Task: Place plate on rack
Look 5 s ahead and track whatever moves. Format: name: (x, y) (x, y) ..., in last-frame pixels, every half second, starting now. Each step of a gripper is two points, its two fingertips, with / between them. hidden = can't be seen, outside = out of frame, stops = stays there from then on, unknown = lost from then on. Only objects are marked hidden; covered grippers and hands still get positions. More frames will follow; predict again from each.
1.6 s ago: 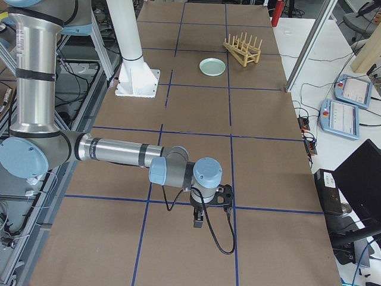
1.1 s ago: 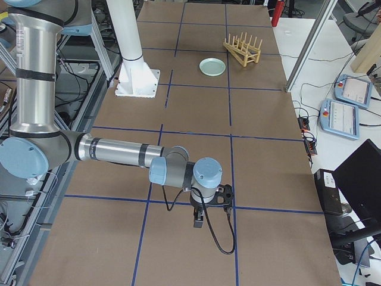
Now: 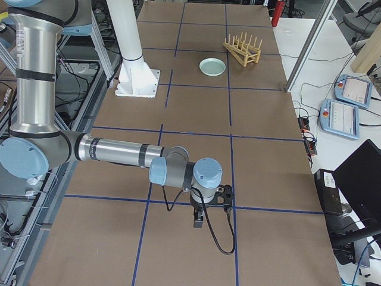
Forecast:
pale green plate: (212, 67) (212, 67) (212, 67) (212, 67) (212, 67) (212, 67) (212, 67) (211, 66) (210, 66) (211, 60) (214, 41)
robot's left gripper: (226, 6)/(226, 11) (220, 26)/(221, 32) (213, 44)/(215, 51) (212, 60)/(215, 69) (213, 68)/(215, 77) (213, 71)/(215, 78) (212, 74)/(213, 80) (211, 75)/(212, 79) (212, 77)/(212, 77) (209, 69)/(209, 70) (212, 50)/(212, 50)

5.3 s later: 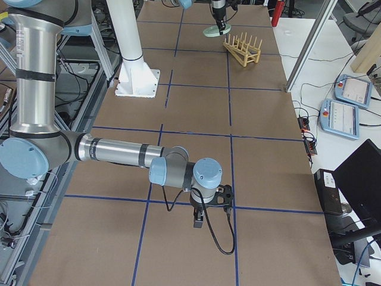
pale green plate: (217, 30) (223, 21) (229, 11) (236, 5) (243, 10) (250, 14) (254, 17) (258, 19) (259, 22) (259, 25) (258, 28)
robot's left gripper: (221, 35)/(221, 36) (229, 12)/(229, 12) (231, 2)/(232, 2) (237, 0)/outside (242, 6)/(242, 5) (249, 8)/(249, 7) (254, 11)/(254, 11) (258, 14)/(258, 14) (259, 16)/(259, 16) (258, 20)/(258, 20) (256, 24)/(257, 24)

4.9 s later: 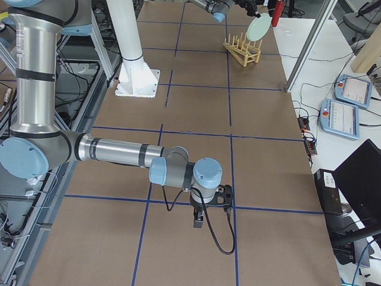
pale green plate: (259, 27) (256, 31) (254, 35) (253, 39) stops
robot's left gripper: (257, 23)/(257, 23) (254, 28)/(254, 28) (254, 30)/(254, 30) (254, 32)/(254, 30) (252, 33)/(254, 27) (254, 30)/(256, 25) (251, 20)/(252, 19) (243, 6)/(242, 10) (232, 6)/(229, 12) (224, 4)/(221, 10) outside/(217, 4)

